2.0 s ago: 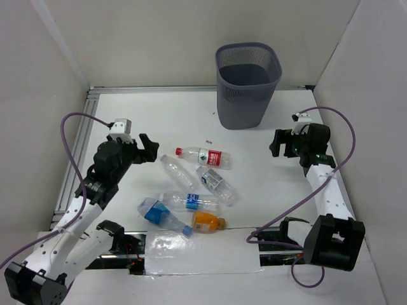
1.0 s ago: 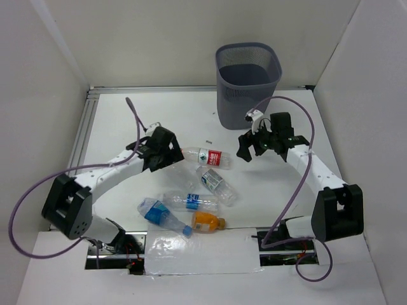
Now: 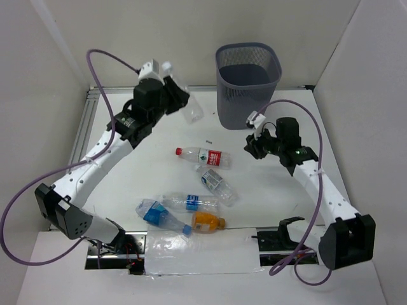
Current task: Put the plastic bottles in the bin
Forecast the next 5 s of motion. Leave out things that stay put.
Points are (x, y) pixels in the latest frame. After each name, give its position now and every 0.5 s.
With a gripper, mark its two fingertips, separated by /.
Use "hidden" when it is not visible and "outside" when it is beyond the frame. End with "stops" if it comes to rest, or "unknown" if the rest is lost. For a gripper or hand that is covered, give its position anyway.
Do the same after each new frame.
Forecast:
clear unlabelled bottle: (184, 94) (229, 47) (249, 91) hidden hidden hidden hidden hidden hidden hidden hidden
red-label bottle with red cap: (204, 157) (204, 157) (204, 157) (201, 155) (197, 151) (181, 111) (197, 94) (216, 93) (235, 92) stops
wide blue-label bottle with blue cap: (163, 216) (163, 216) (163, 216) (163, 216) (163, 216) (163, 216) (169, 216) (176, 216) (182, 216) (181, 217) (179, 219)
small orange bottle: (208, 222) (208, 222) (208, 222) (208, 222) (208, 222) (208, 222) (211, 222) (215, 222) (218, 222) (220, 222) (222, 223)
robot's left gripper: (179, 98)/(188, 94) (227, 50)/(235, 47) (228, 49)/(248, 46) (170, 86)/(182, 84) (145, 194)/(164, 182) (141, 219)/(160, 203) (144, 231)/(163, 216) (158, 222)/(176, 208) (168, 201)/(184, 185) (185, 193)/(200, 178) (185, 206)/(199, 194)
robot's right gripper: (244, 148)/(249, 143) (256, 156)/(256, 156) (250, 169)/(262, 153) (220, 168)/(224, 149) (211, 166)/(211, 155) (193, 124)/(195, 113) (228, 57)/(238, 50) (236, 76)/(254, 65) (241, 128)/(250, 111) (251, 146)/(261, 128) (253, 149)/(263, 131)

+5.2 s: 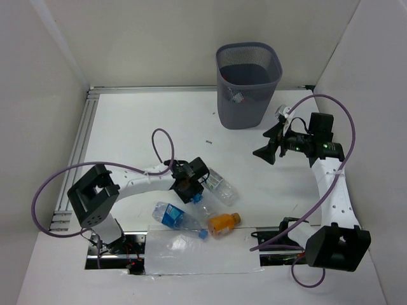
clear bottle with white and dark label: (217, 185) (217, 185) (217, 185) (217, 185) (217, 185) (217, 185) (215, 180) (207, 161) (227, 91) (247, 43) (252, 92)
slim blue-label bottle with white cap: (196, 198) (198, 147) (221, 65) (240, 81) (246, 95) stops
robot's left gripper: (191, 199)/(199, 193) (191, 156)/(202, 151) (225, 52)/(234, 47) (226, 58)/(244, 52) (187, 64)/(208, 61) (145, 201)/(165, 191) (158, 221)/(180, 213) (169, 226)/(191, 220) (169, 228)/(191, 221) (172, 224)/(192, 216) (179, 223)/(185, 221)
robot's right gripper: (253, 151)/(263, 134) (258, 152)/(258, 152) (260, 162)/(260, 162) (255, 173)/(264, 155) (226, 177)/(232, 164) (209, 183)/(220, 170) (208, 178)/(215, 171) (202, 163)/(208, 155) (209, 75)/(218, 67) (242, 38)/(253, 34) (249, 59)/(261, 48)

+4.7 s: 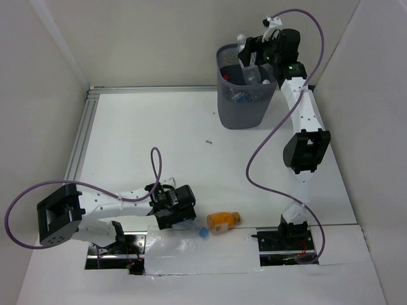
clear bottle with white and dark label: (249, 62) (252, 93) (252, 93) (252, 93) (252, 93) (252, 93) (252, 93) (252, 93) hidden (252, 93) (252, 93)
wide blue-label bottle with blue cap: (181, 216) (182, 180) (192, 78) (218, 36) (231, 59) (231, 78) (232, 78) (233, 78) (233, 78) (232, 79) (232, 82)
small orange bottle: (223, 221) (223, 221) (223, 221) (223, 221) (223, 221) (223, 221) (223, 221) (220, 216) (203, 101) (242, 63) (238, 85)
robot's left gripper: (171, 226)/(192, 218) (176, 217)/(182, 215) (188, 94)/(194, 92) (227, 46)/(233, 44) (228, 54)/(247, 51) (203, 70)/(223, 70) (140, 166)/(159, 164) (135, 176)/(153, 172) (141, 173)/(160, 170) (149, 169)/(167, 168) (158, 166)/(177, 167)
robot's right gripper: (238, 54)/(256, 48) (256, 79)/(260, 70) (243, 173)/(244, 152) (245, 188)/(246, 165) (245, 188)/(247, 165) (240, 197)/(235, 173) (232, 223)/(218, 204) (223, 222)/(215, 210) (199, 107)/(204, 90) (238, 67)/(256, 56) (251, 70)/(276, 60)

